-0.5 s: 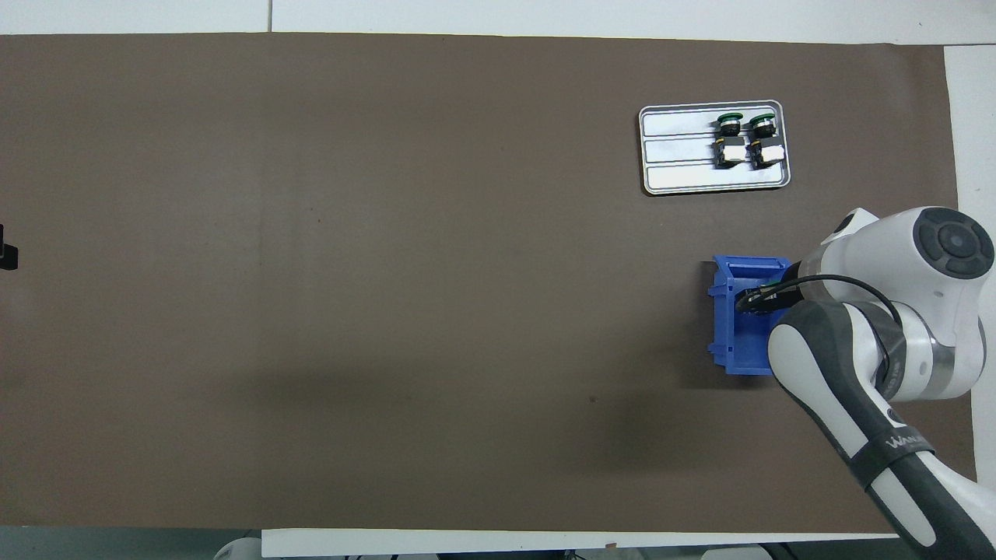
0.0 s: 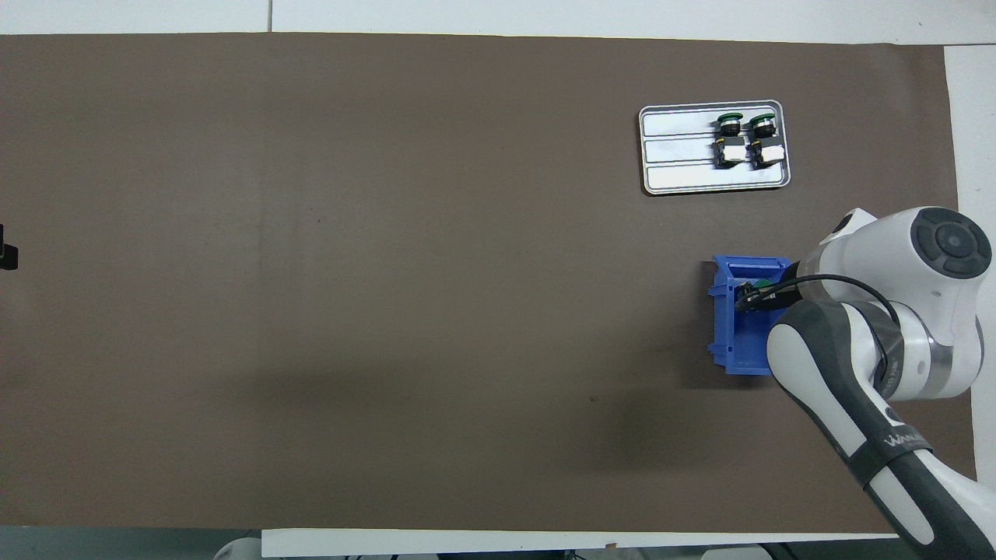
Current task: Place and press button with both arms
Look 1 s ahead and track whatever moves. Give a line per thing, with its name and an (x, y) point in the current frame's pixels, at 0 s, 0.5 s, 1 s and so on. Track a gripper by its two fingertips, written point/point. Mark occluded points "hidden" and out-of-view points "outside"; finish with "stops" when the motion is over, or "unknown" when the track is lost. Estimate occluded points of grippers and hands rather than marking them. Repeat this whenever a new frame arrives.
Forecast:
robot's right gripper: (775, 303)/(746, 307) (803, 273)/(758, 278) (865, 237)/(794, 246)

